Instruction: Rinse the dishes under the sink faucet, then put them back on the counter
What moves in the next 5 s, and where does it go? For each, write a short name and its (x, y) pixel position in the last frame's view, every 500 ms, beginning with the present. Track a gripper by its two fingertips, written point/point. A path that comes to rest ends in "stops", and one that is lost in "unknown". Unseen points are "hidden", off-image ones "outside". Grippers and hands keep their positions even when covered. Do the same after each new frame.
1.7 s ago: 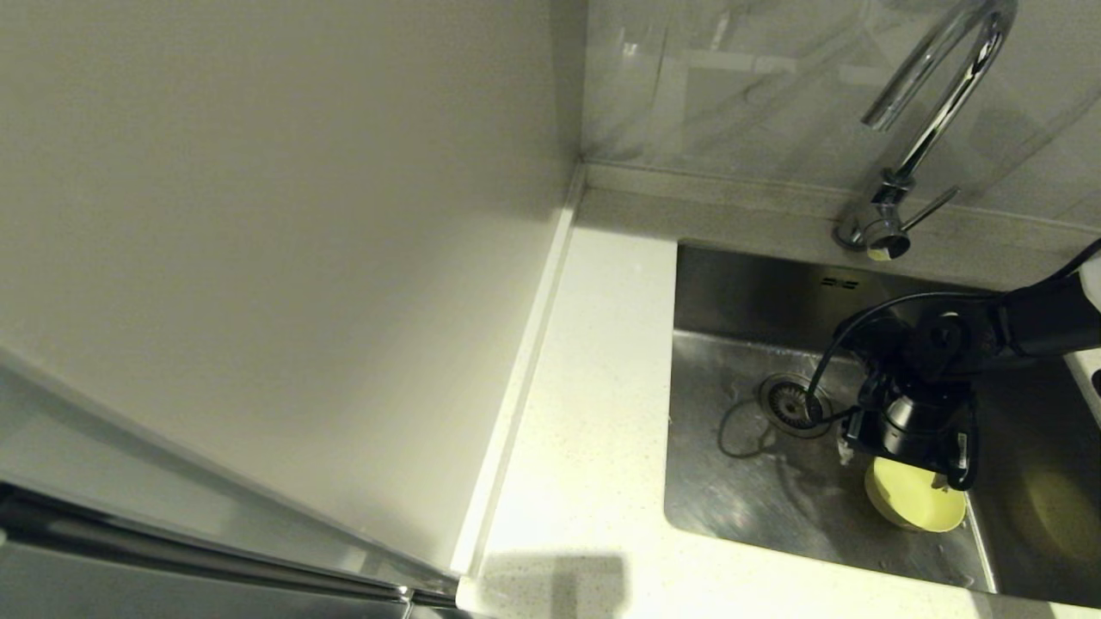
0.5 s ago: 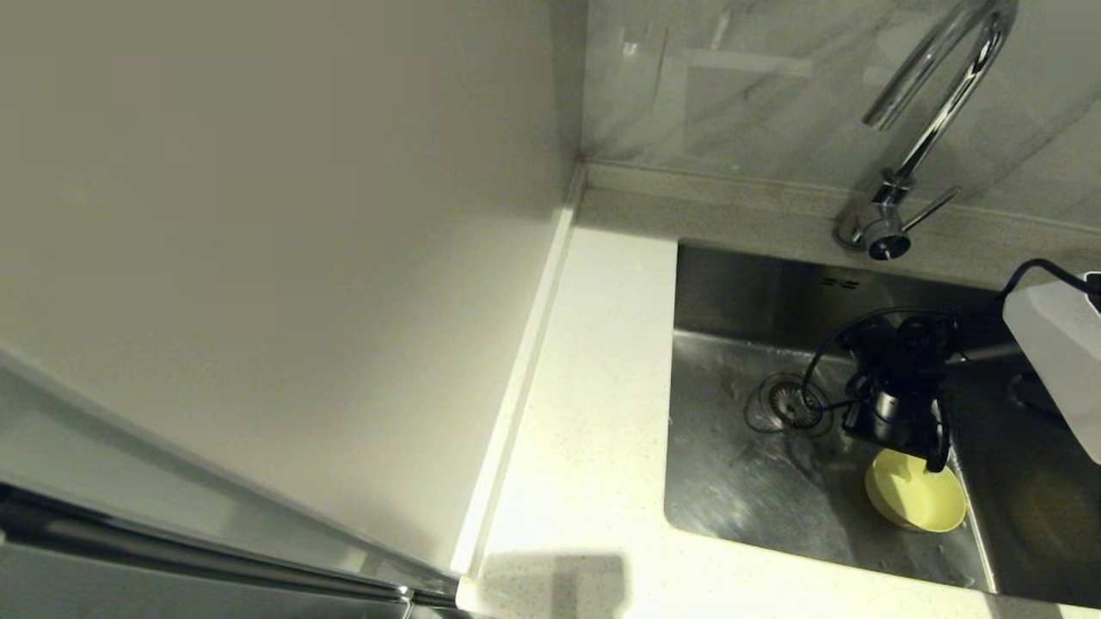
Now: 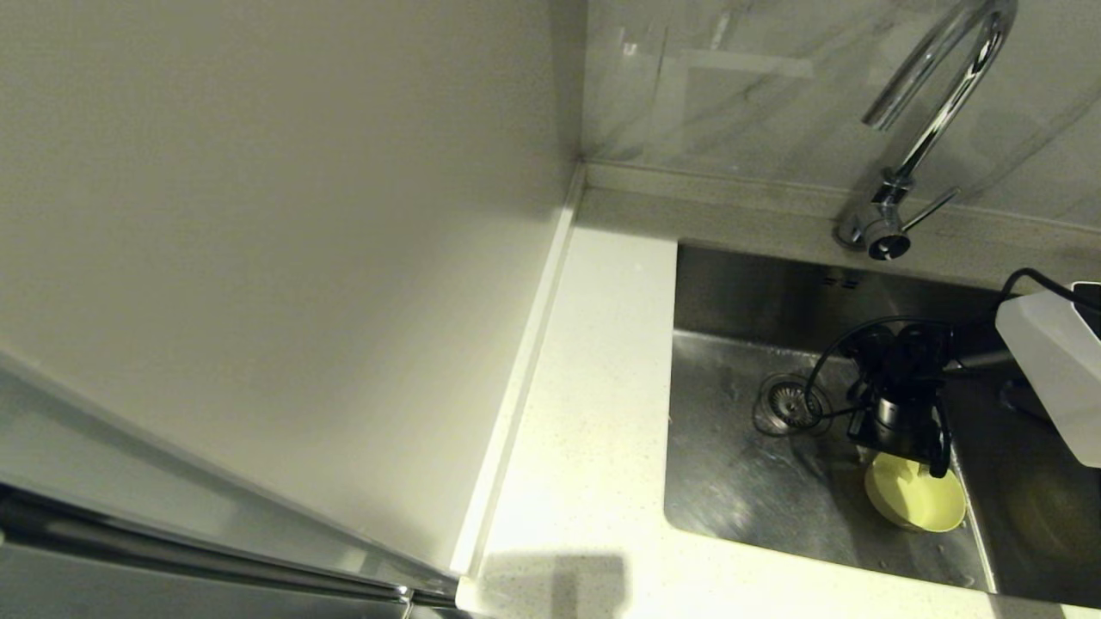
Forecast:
yellow bowl: (915, 490) (954, 484) (995, 479) (1036, 475) (945, 359) (902, 225) (935, 171) (950, 166) (1014, 42) hidden hidden
robot's right gripper: (871, 439)/(922, 455) (904, 448)/(906, 448) (925, 431)/(927, 432) (979, 426)/(982, 427) (865, 304)/(867, 306) (913, 113)/(912, 117) (924, 113)/(924, 116) (976, 45)/(975, 47) outside outside outside

